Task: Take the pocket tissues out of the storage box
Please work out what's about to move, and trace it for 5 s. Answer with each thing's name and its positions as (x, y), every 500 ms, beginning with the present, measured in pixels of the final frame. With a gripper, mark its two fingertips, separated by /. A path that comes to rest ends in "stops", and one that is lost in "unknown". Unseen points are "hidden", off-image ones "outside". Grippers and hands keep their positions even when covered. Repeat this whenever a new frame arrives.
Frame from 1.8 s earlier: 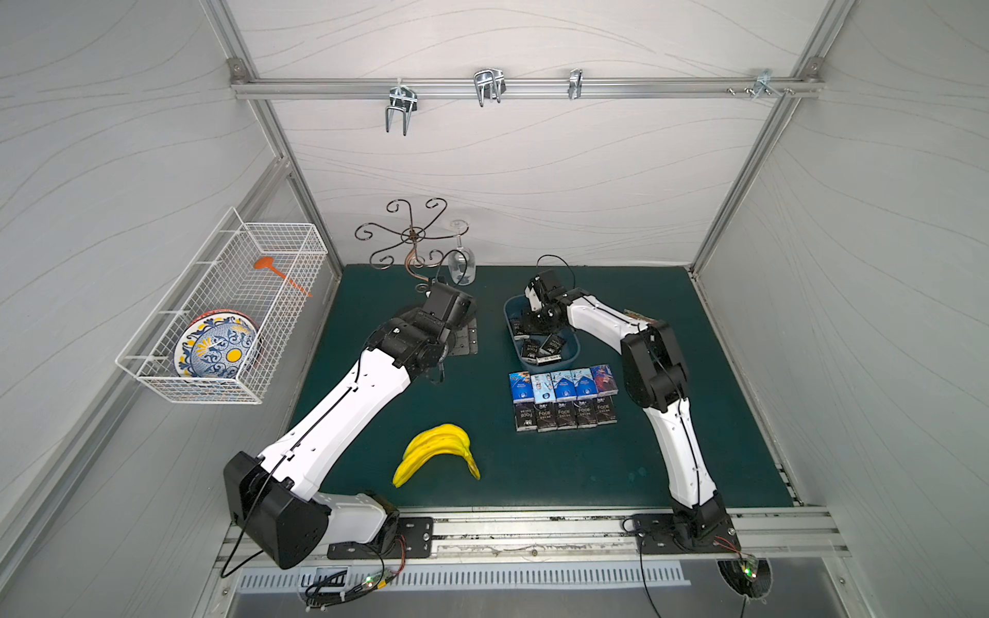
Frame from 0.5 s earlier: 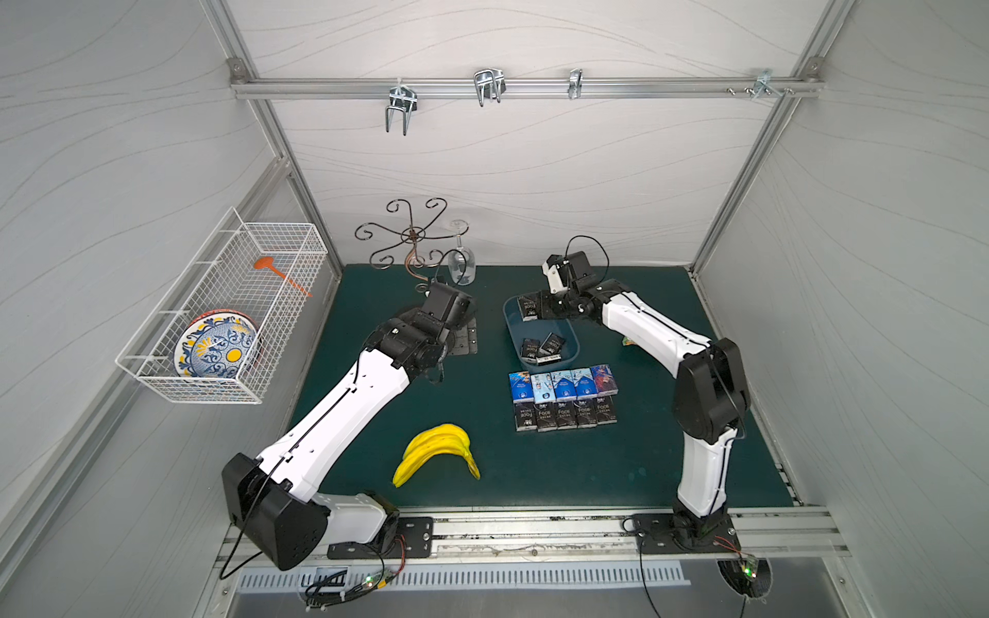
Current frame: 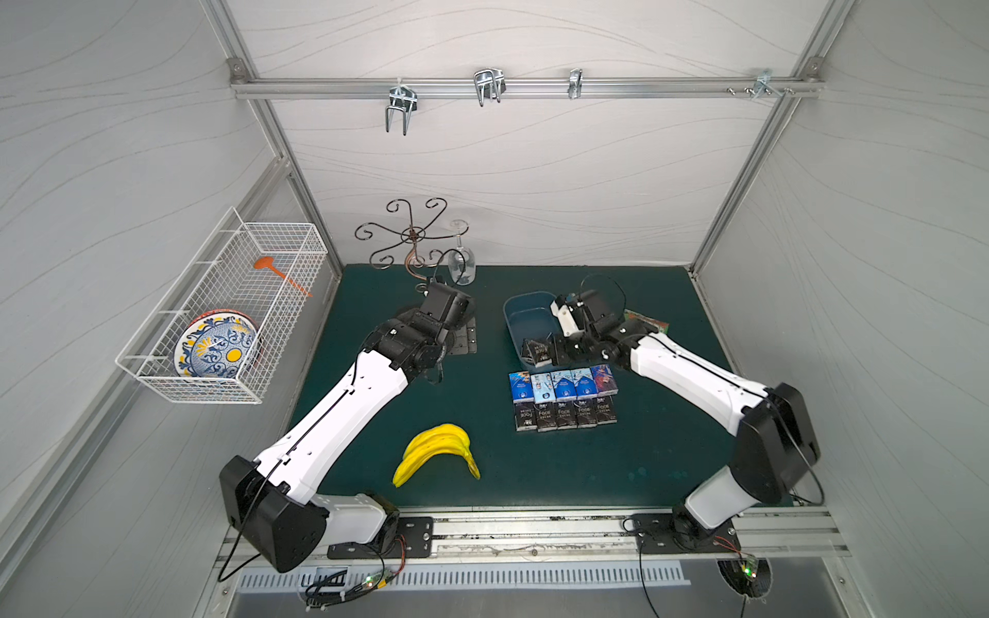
black tissue pack: (538, 351) (552, 434) (539, 445) (533, 444) stops
right gripper: (544, 346)/(549, 357) (556, 428)/(562, 439) (544, 440)/(549, 451) (538, 439)/(541, 451) (533, 442)/(536, 455) (530, 440)/(535, 458) (533, 436)/(539, 456) (545, 410)/(551, 428) (560, 336)/(566, 351) (547, 337)/(560, 345) (538, 339)/(555, 340)

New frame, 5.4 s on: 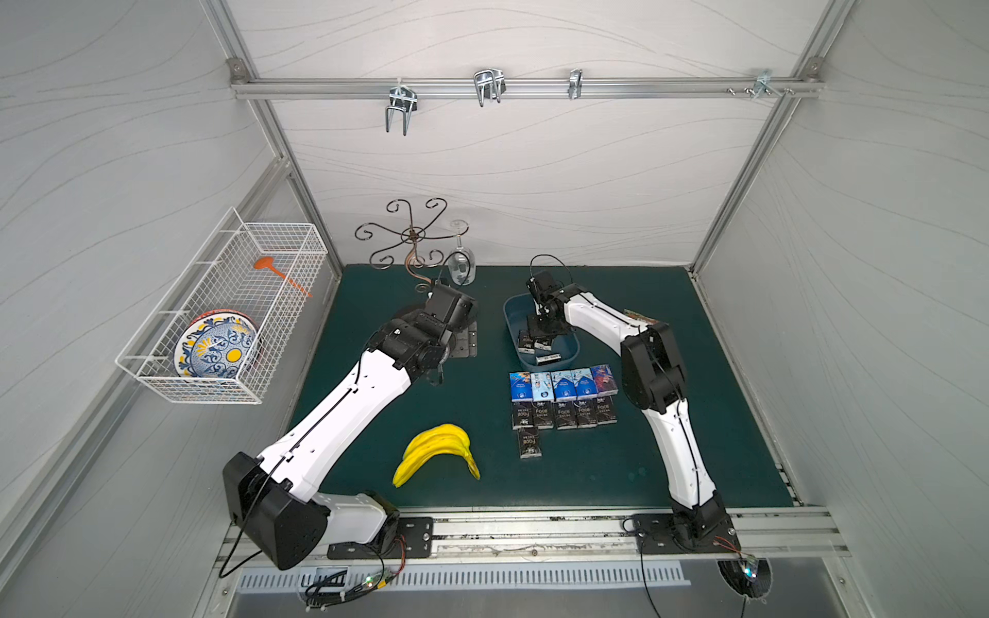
black tissue pack: (544, 337) (544, 322) (549, 326) (562, 386) (563, 439) (552, 450) (549, 445) stops
right gripper: (535, 335)/(552, 337) (536, 321)/(553, 322) (547, 321)/(558, 329) (560, 379)/(571, 389) (558, 433)/(572, 441) (543, 445)/(561, 449) (539, 441)/(558, 444) (538, 438)/(559, 442) (538, 436)/(559, 441) (539, 416)/(556, 423) (534, 362)/(545, 371)

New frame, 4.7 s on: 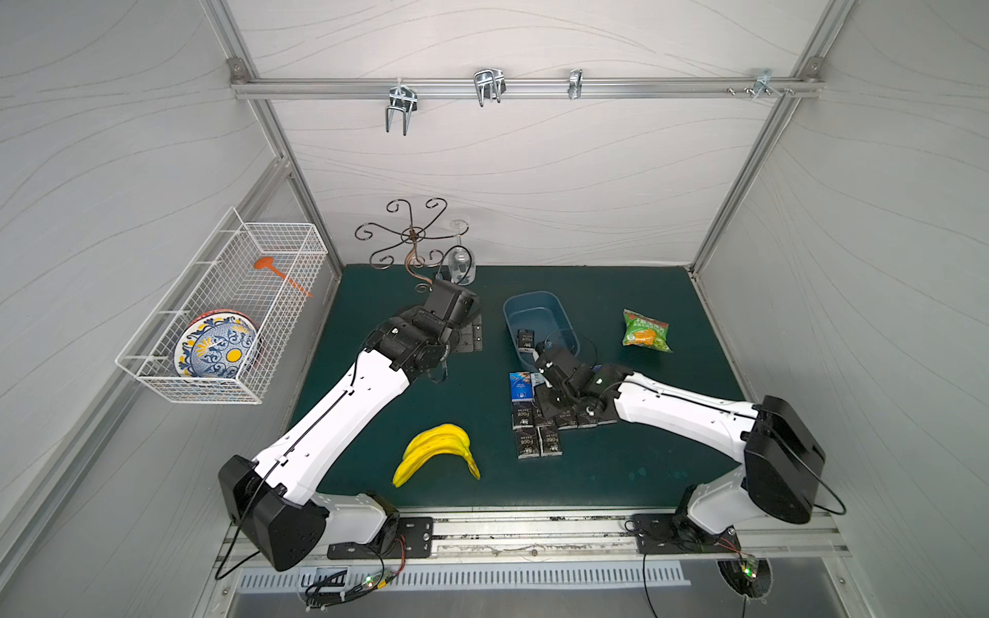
right gripper: (539, 408)/(555, 416) (531, 338)/(540, 349) (519, 331)/(530, 340) (519, 331)/(530, 338) (534, 325)/(544, 333) (549, 314)/(558, 325) (539, 324)/(547, 336) stops

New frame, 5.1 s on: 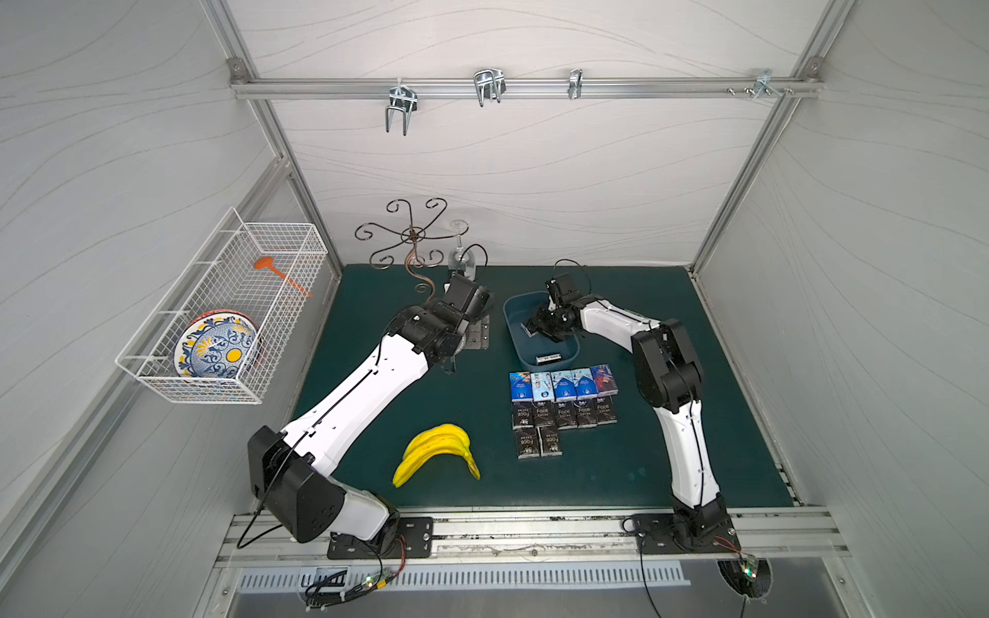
black tissue pack: (535, 324) (532, 322) (542, 323) (562, 348) (581, 437) (576, 443) stops
right gripper: (533, 318)/(541, 331) (531, 317)/(539, 328) (544, 319)/(549, 330) (568, 343)/(570, 354) (588, 431)/(591, 443) (583, 437)/(587, 448) (580, 434)/(583, 446) (582, 418)/(587, 434) (581, 420)/(585, 436) (584, 437)/(587, 451) (579, 437)/(584, 451)

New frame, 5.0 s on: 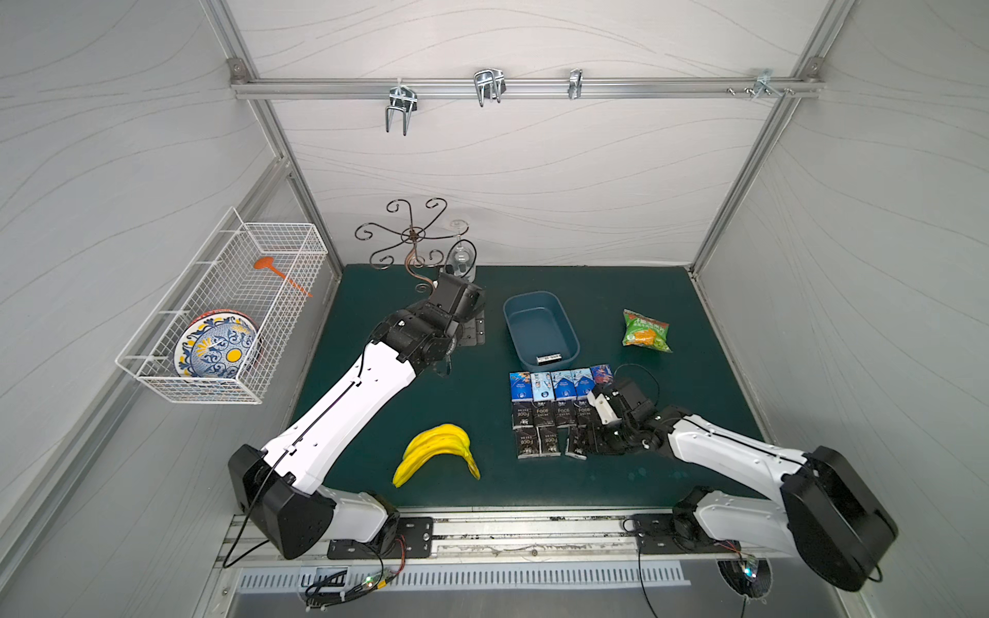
blue storage box: (541, 331) (541, 331) (541, 331) (541, 331) (541, 331) (536, 325) (530, 316) (524, 308) (521, 305) stops
black tissue pack: (549, 357) (549, 357) (549, 357) (549, 357) (549, 357) (546, 351) (543, 339) (540, 328) (538, 324) (536, 324) (527, 318)
right gripper: (579, 437)/(584, 451) (578, 436)/(583, 450) (578, 432)/(584, 446) (573, 404)/(581, 418) (560, 363)/(571, 374) (557, 348)/(569, 356) (560, 334)/(571, 342) (563, 320)/(574, 328) (552, 318)/(563, 326) (536, 320)/(549, 329) (541, 319)/(553, 329)

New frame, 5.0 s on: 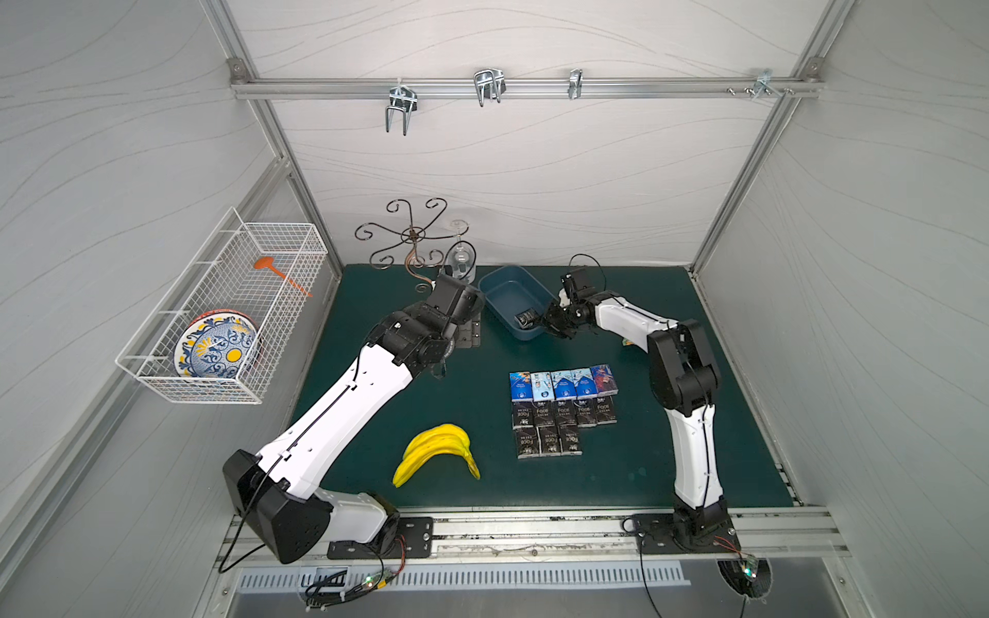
blue storage box: (516, 303) (518, 312) (527, 315) stops
black tissue pack: (527, 318) (533, 321) (547, 320) (545, 322) (544, 323) (544, 323) (544, 323) (544, 320) (557, 300) (581, 373) (596, 431)
right gripper: (539, 320)/(552, 329) (557, 314)/(565, 325) (566, 304)/(572, 314) (566, 302)/(574, 311) (561, 305)/(570, 312) (533, 314)/(546, 314) (535, 323)/(553, 324) (536, 321)/(552, 321) (552, 297)/(565, 301) (576, 369)/(590, 373) (588, 427)/(605, 431)

